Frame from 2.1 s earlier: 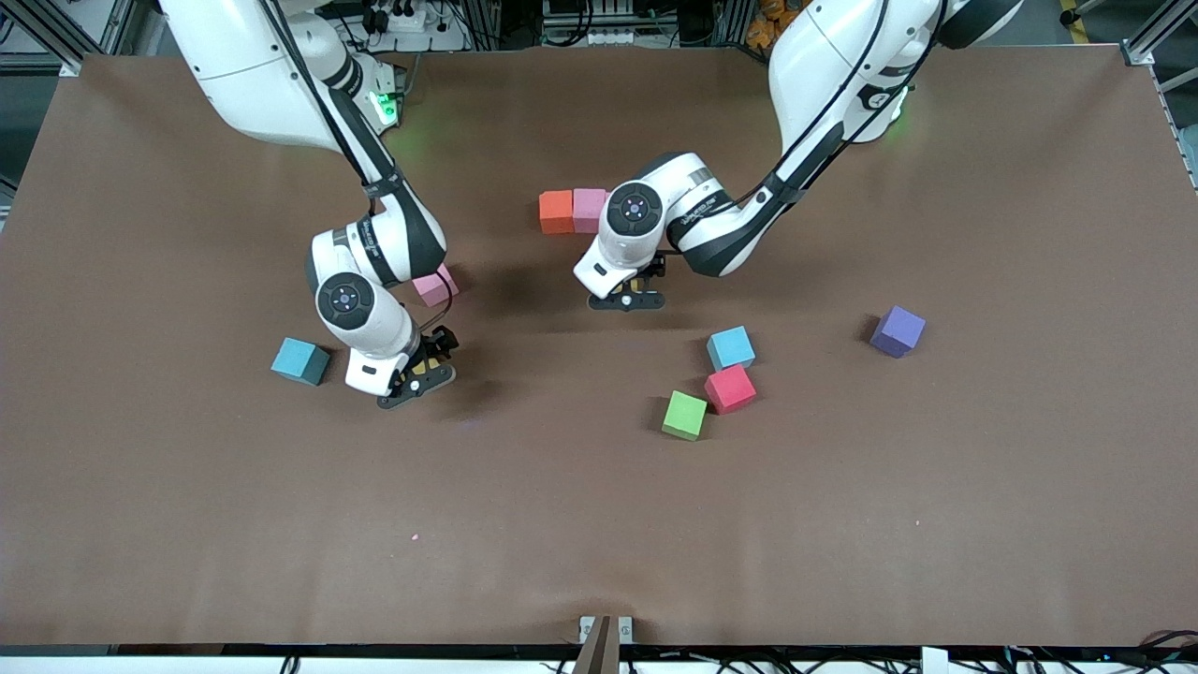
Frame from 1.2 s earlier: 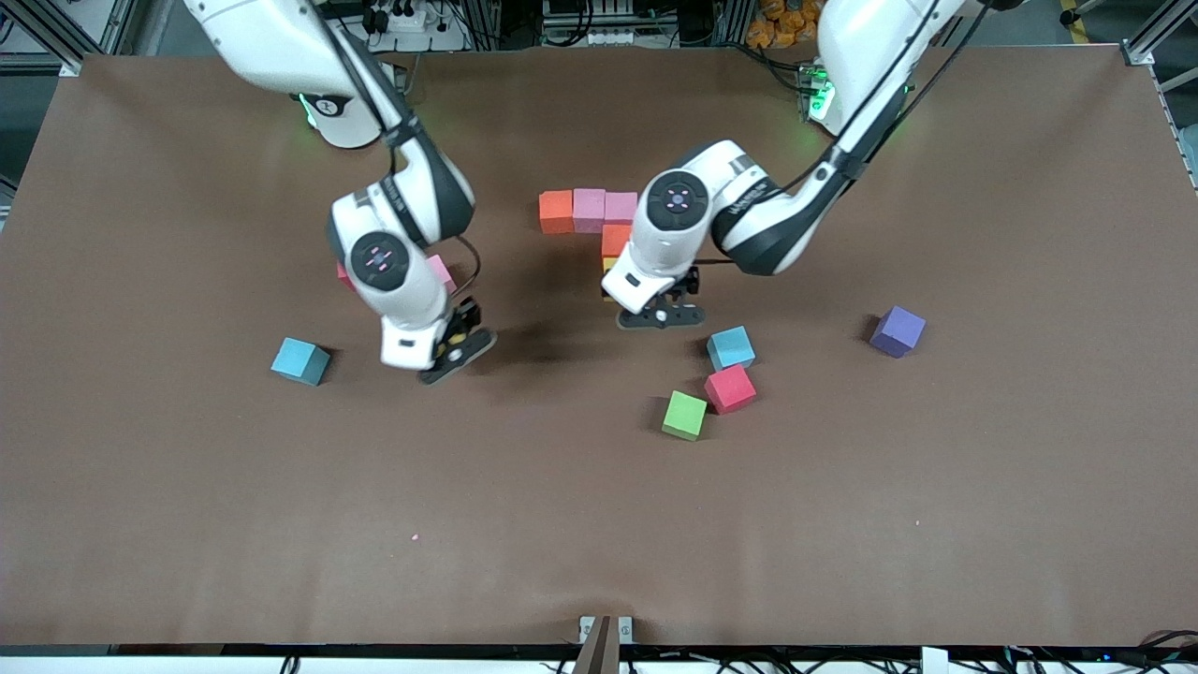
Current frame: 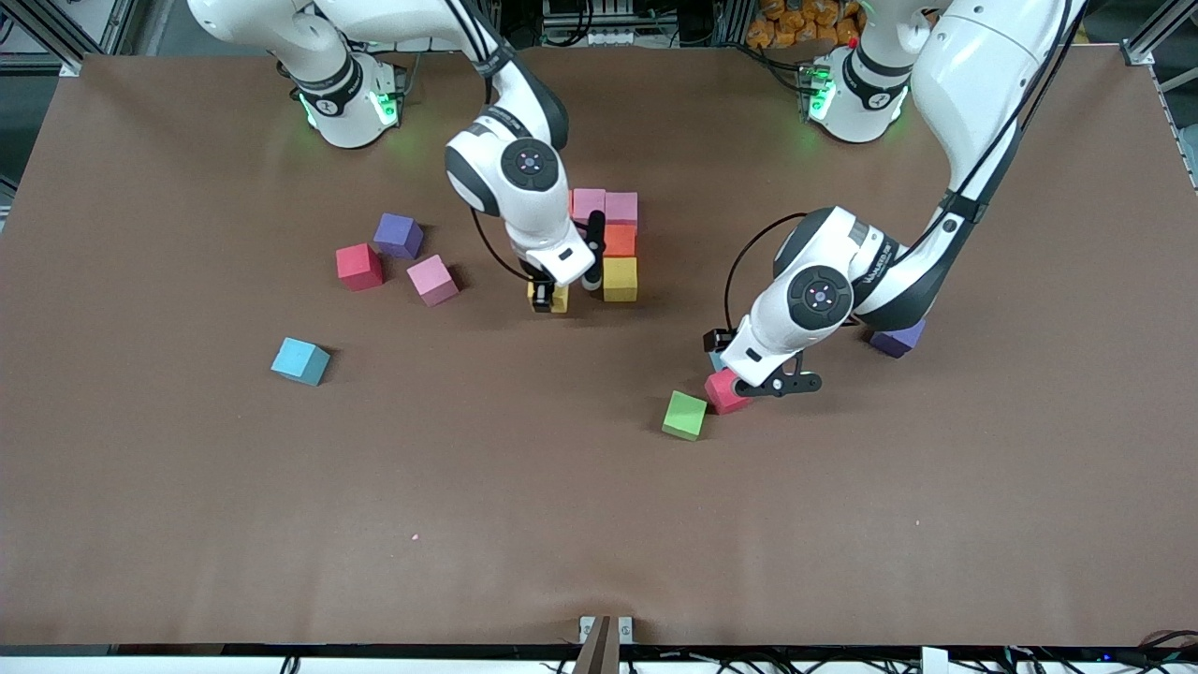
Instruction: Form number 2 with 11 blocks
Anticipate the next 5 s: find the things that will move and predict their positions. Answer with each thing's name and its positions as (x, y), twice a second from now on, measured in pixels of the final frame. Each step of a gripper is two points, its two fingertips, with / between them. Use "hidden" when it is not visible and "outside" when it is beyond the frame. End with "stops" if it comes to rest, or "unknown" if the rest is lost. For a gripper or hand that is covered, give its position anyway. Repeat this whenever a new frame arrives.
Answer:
yellow block: (548, 294) (559, 293) (570, 291) (578, 289) (581, 286) stops
light blue block: (730, 348) (730, 348) (730, 348) (729, 348) (727, 347) (723, 345) (710, 335) (707, 329) (691, 317) hidden hidden
robot's left gripper: (718, 348)/(769, 344) (715, 349)/(763, 337) (710, 356)/(757, 343) (709, 357)/(755, 343) (716, 355)/(744, 346) (705, 353)/(732, 343) (693, 345)/(719, 333) (689, 335)/(715, 320) (686, 334)/(711, 318) (633, 303)/(655, 282) (580, 259)/(594, 233)
robot's right gripper: (547, 306)/(549, 279) (567, 300)/(567, 275) (574, 305)/(575, 281) (576, 302)/(577, 278) (582, 296)/(582, 272) (582, 296)/(583, 271) (583, 295)/(584, 270) (590, 300)/(591, 259) (580, 304)/(581, 260) (494, 352)/(508, 304) (358, 400)/(387, 352)

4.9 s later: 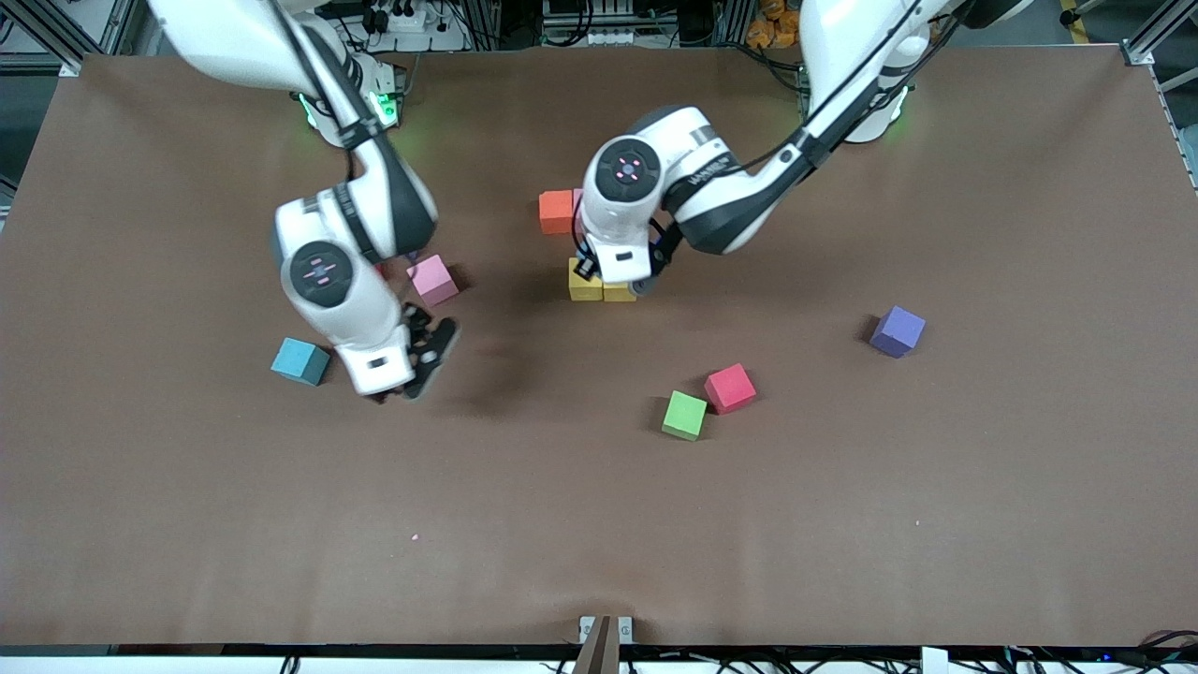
light blue block: hidden (557, 246) (541, 254) (535, 262) (543, 270) (548, 274) stops
light blue block: (299, 361) hidden hidden (303, 363) (303, 363) (303, 363) (303, 364) (308, 369) (328, 380) (353, 383) (391, 376)
robot's left gripper: (592, 268)/(608, 243) (551, 257)/(559, 229) (529, 262)/(531, 236) (535, 278)/(533, 251) (542, 281)/(540, 255) (547, 285)/(545, 259) (550, 288)/(548, 262) (549, 292)/(549, 267) (550, 294)/(550, 267) (550, 296)/(550, 265) (554, 311)/(555, 267)
robot's right gripper: (392, 390)/(420, 343) (288, 409)/(310, 359) (294, 395)/(311, 346) (281, 379)/(299, 333) (277, 380)/(295, 334) (281, 382)/(298, 337) (282, 384)/(300, 339) (288, 382)/(299, 352) (310, 395)/(321, 366) (334, 396)/(348, 367) (367, 388)/(384, 361)

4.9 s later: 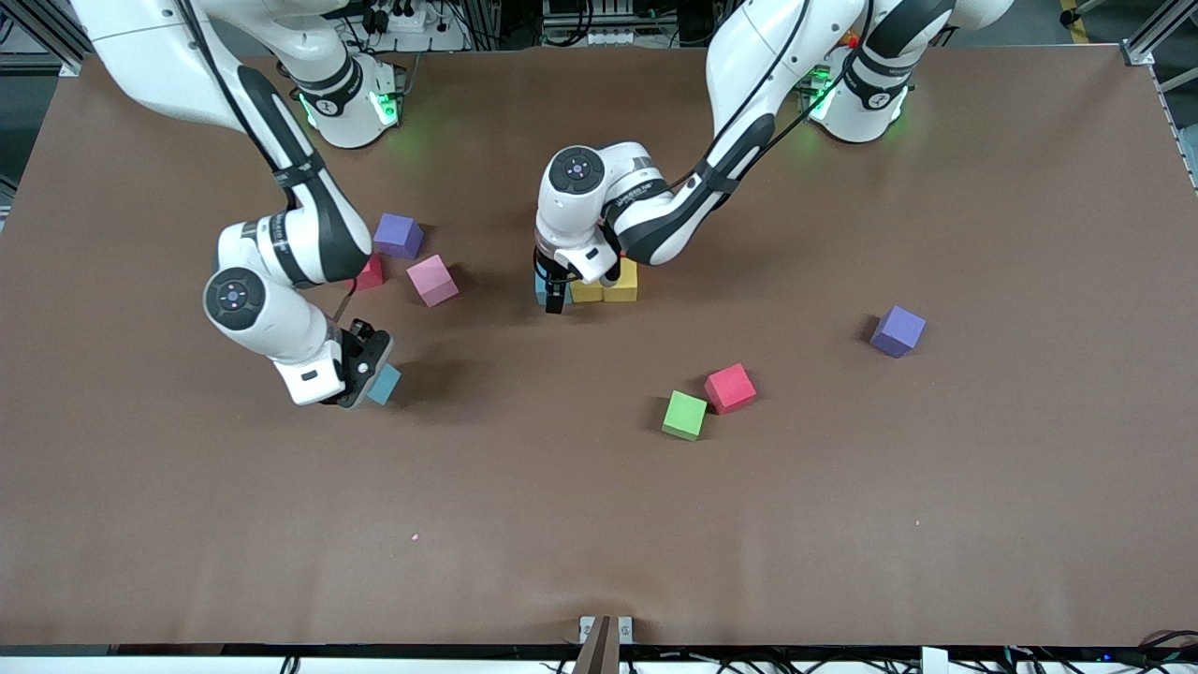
light blue block: (376, 380) (428, 367) (466, 353) (498, 337) (527, 324) (545, 319) (556, 313) stops
robot's left gripper: (551, 306)/(552, 264) (563, 320)/(567, 274) (609, 349)/(628, 304) (663, 376)/(698, 339) (697, 378)/(742, 353) (708, 380)/(755, 360) (709, 378)/(755, 360) (709, 377)/(755, 360) (711, 378)/(757, 360) (717, 386)/(762, 367) (719, 392)/(765, 373)
robot's right gripper: (356, 391)/(373, 363) (411, 372)/(431, 347) (457, 349)/(482, 330) (487, 328)/(516, 320) (512, 327)/(542, 323) (531, 318)/(560, 316) (540, 309)/(569, 307) (539, 309)/(568, 308) (533, 308)/(573, 306) (522, 309)/(571, 310) (483, 315)/(532, 309)

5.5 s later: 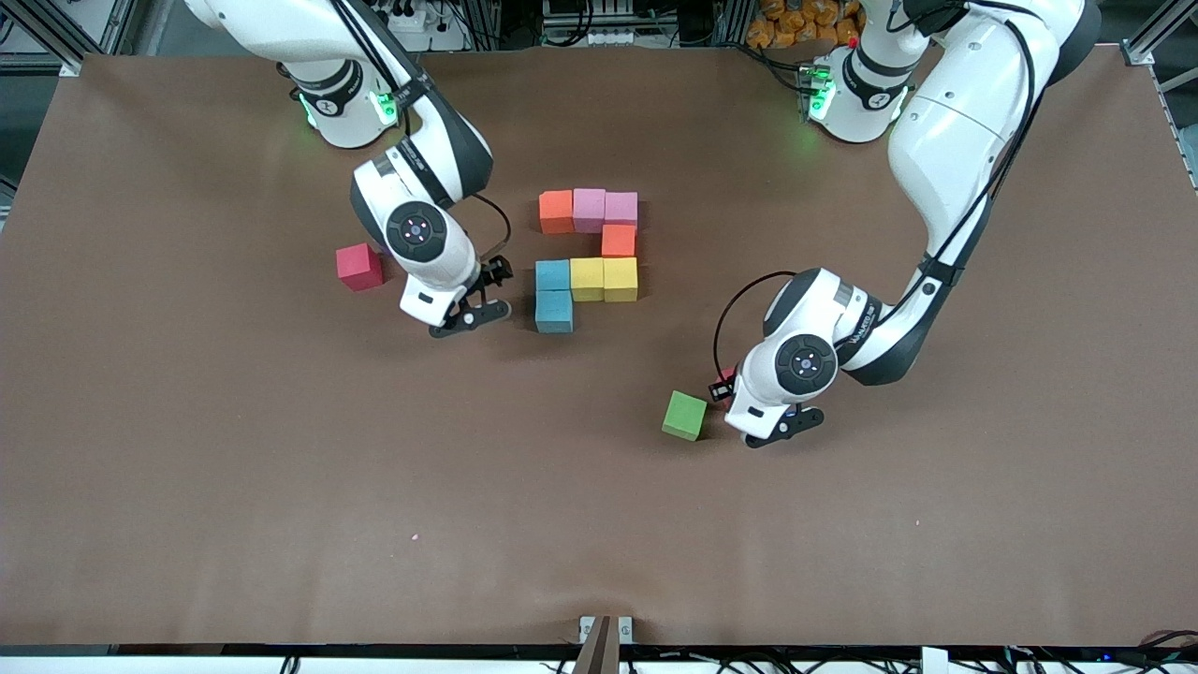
red block: (739, 386) hidden hidden hidden (620, 360) (604, 361) (584, 354) (577, 349) stops
robot's left gripper: (724, 390)/(753, 378) (711, 387)/(740, 377) (649, 361)/(680, 354) (622, 358)/(654, 354) (594, 360)/(624, 357) (575, 359)/(604, 357) (557, 354)/(585, 351) (549, 349)/(576, 346) (546, 344)/(574, 342) stops
robot's right gripper: (447, 297)/(494, 281) (425, 291)/(469, 271) (419, 292)/(461, 270) (407, 296)/(449, 272) (397, 295)/(439, 270) (402, 297)/(443, 274) (405, 296)/(446, 274) (387, 287)/(430, 269) (349, 274)/(394, 260) (350, 274)/(395, 263) (373, 282)/(419, 267)

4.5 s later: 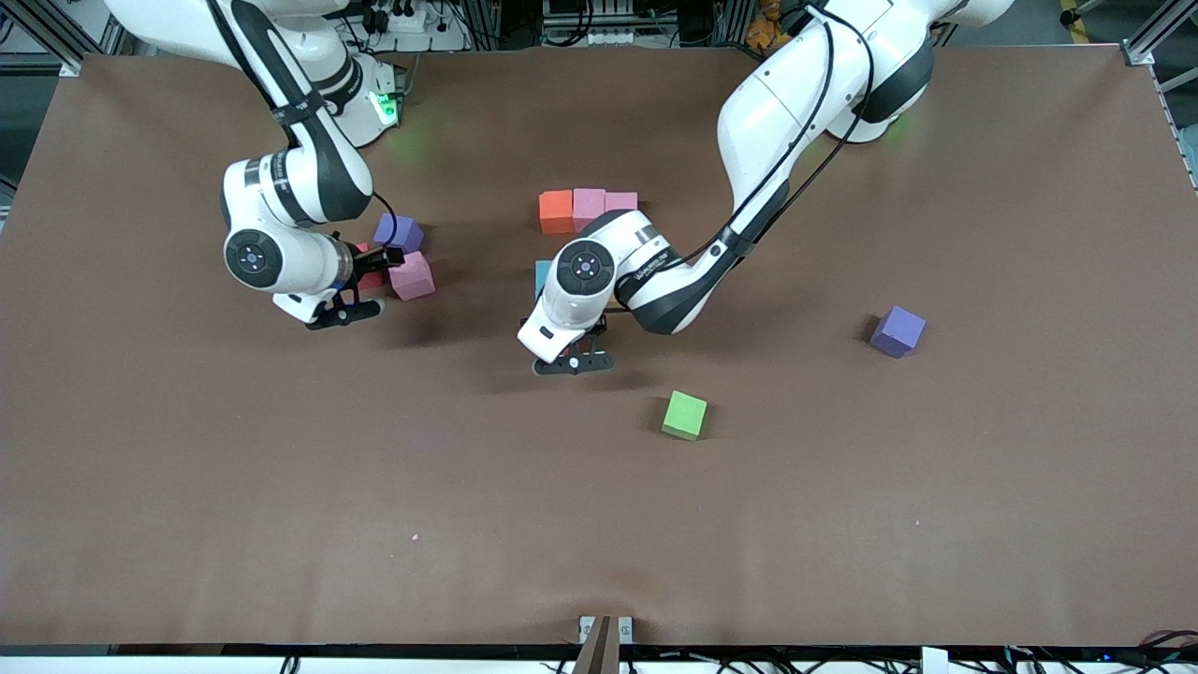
pink block: (410, 275) (412, 279) (413, 280) (414, 281) (414, 281) (414, 281) (414, 283) (417, 291) (414, 305) (435, 325) (455, 353)
robot's left gripper: (544, 341)/(571, 338) (539, 340)/(576, 337) (529, 340)/(577, 336) (569, 359)/(621, 349) (637, 374)/(691, 368) (663, 381)/(715, 396) (658, 390)/(707, 408) (657, 393)/(706, 411) (659, 402)/(707, 419) (663, 404)/(699, 416) (681, 419)/(712, 428)
robot's right gripper: (350, 273)/(395, 262) (373, 282)/(418, 267) (382, 286)/(427, 270) (384, 283)/(427, 268) (384, 280)/(427, 265) (388, 280)/(428, 267) (397, 282)/(423, 272) (396, 293)/(423, 278) (392, 305)/(420, 287) (414, 327)/(443, 305) (432, 355)/(461, 331)

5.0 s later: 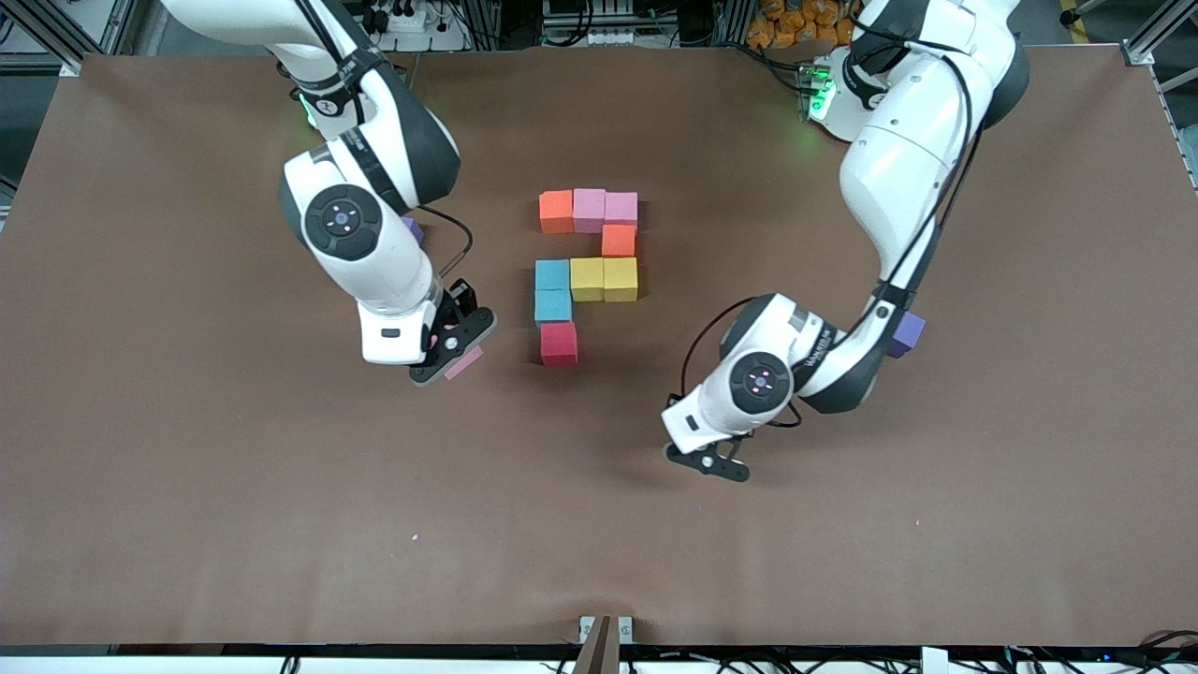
pink block: (457, 356) (510, 360) (547, 361) (577, 345) (590, 338) stops
green block: hidden hidden hidden hidden hidden (788, 417) (780, 406) (777, 399) (775, 392) (772, 383) (769, 378)
robot's left gripper: (685, 421)/(716, 430) (735, 424)/(768, 430) (778, 419)/(813, 424) (781, 417)/(817, 422) (781, 417)/(817, 421) (770, 411)/(805, 408) (755, 401)/(788, 387) (755, 396)/(786, 380) (754, 393)/(779, 367) stops
robot's right gripper: (434, 355)/(462, 331) (487, 362)/(508, 334) (536, 377)/(543, 344) (577, 347)/(580, 314) (592, 340)/(593, 309) (592, 348)/(593, 317) stops

